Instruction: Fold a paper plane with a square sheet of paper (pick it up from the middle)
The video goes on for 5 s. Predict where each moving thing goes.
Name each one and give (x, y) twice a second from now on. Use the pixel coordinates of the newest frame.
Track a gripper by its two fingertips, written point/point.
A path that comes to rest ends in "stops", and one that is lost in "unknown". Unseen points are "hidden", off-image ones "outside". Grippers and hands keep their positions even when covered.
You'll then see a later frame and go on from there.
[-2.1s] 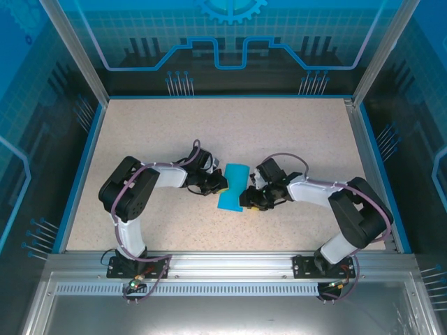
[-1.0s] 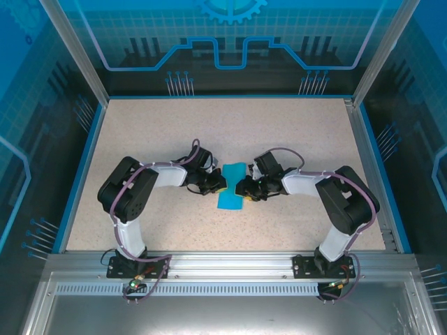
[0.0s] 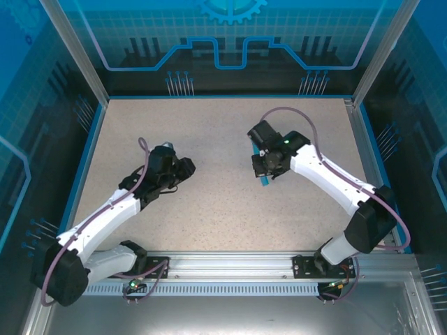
blue sheet of paper: (260, 161) (249, 186) (241, 189) (241, 189) (238, 189) stops
robot's left gripper: (184, 169)/(191, 165) (169, 174)/(177, 168) (173, 177)/(183, 171) (203, 177)/(212, 172) (216, 174)/(223, 170) (228, 168)/(233, 165) (227, 174)/(232, 172) (227, 175)/(232, 172) (227, 175)/(233, 172) (222, 170)/(232, 166) (224, 192)/(237, 196)
robot's right gripper: (263, 169)/(264, 169) (253, 190)/(255, 189) (231, 190)/(240, 189) (230, 199)/(233, 200) (225, 200)/(229, 201) (239, 185)/(245, 188) (247, 193)/(254, 196) (245, 196)/(252, 199) (243, 190)/(247, 192) (243, 189)/(245, 190) (241, 192)/(243, 194)

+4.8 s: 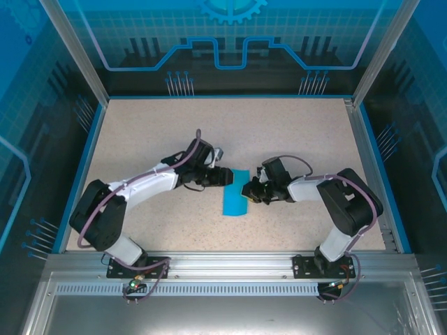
robot's left gripper: (220, 182)/(232, 181) (231, 206)/(244, 216) (233, 207)/(245, 221) (235, 205)/(243, 213) (240, 206)/(240, 206) (235, 195)/(235, 195) (232, 198)/(232, 198) (232, 199)/(233, 199) (230, 199)/(231, 200) (229, 200)/(230, 200) (232, 198)/(234, 198)
robot's right gripper: (242, 194)/(243, 195) (240, 192)/(244, 195) (239, 188)/(242, 190) (241, 187)/(244, 190) (243, 189)/(246, 191) (248, 182)/(253, 185) (244, 177)/(247, 179) (238, 185)/(240, 186) (238, 186)/(240, 186) (235, 182)/(238, 182) (235, 182)/(237, 182)

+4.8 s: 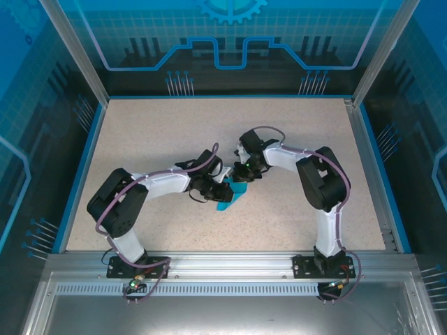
robot's left gripper: (230, 200)/(232, 200) (232, 198)/(235, 198) (230, 195)/(232, 196) (227, 196)/(229, 197) (227, 196)/(229, 196) (226, 195)/(229, 195) stops

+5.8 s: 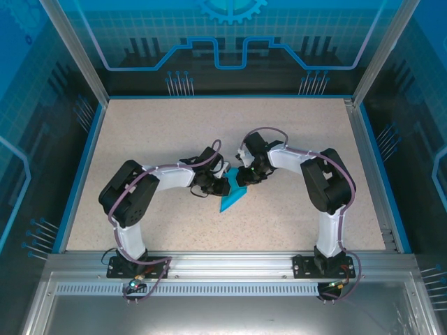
blue sheet of paper: (234, 186) (239, 184) stops
robot's left gripper: (225, 193)/(227, 193) (230, 191)/(232, 191) (233, 189)/(235, 190) stops
robot's right gripper: (240, 185)/(243, 185) (248, 173)/(253, 173) (237, 199)/(239, 199) (231, 200)/(232, 201) (229, 200)/(230, 201) (230, 203)/(232, 203) (230, 201)/(232, 202) (245, 178)/(247, 179) stops

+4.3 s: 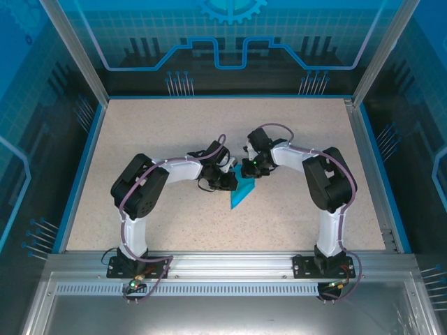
robot's right gripper: (244, 177)/(246, 177) (244, 177)/(246, 177) (244, 177)/(246, 177) (250, 173)/(251, 173) (229, 204)/(230, 205) (228, 202)/(229, 203) (228, 204)/(229, 205) (229, 203)/(230, 204) (233, 196)/(234, 197) (235, 199)/(237, 200) (239, 187)/(241, 188)

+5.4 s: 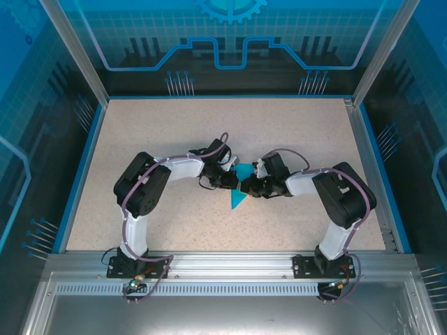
robot's left gripper: (234, 188)/(236, 188) (234, 188)/(236, 188) (234, 188)/(236, 188) (234, 188)/(236, 188) (225, 178)/(233, 179) (239, 197)/(241, 197) (236, 200)/(238, 200) stops
robot's right gripper: (240, 190)/(241, 191) (245, 183)/(246, 184) (247, 185)/(248, 186) (249, 186)/(250, 186) (248, 185)/(249, 186) (248, 185)/(249, 186) (243, 182)/(244, 182) (239, 189)/(240, 189) (244, 188)/(245, 188) (246, 180)/(247, 180) (243, 190)/(244, 190)

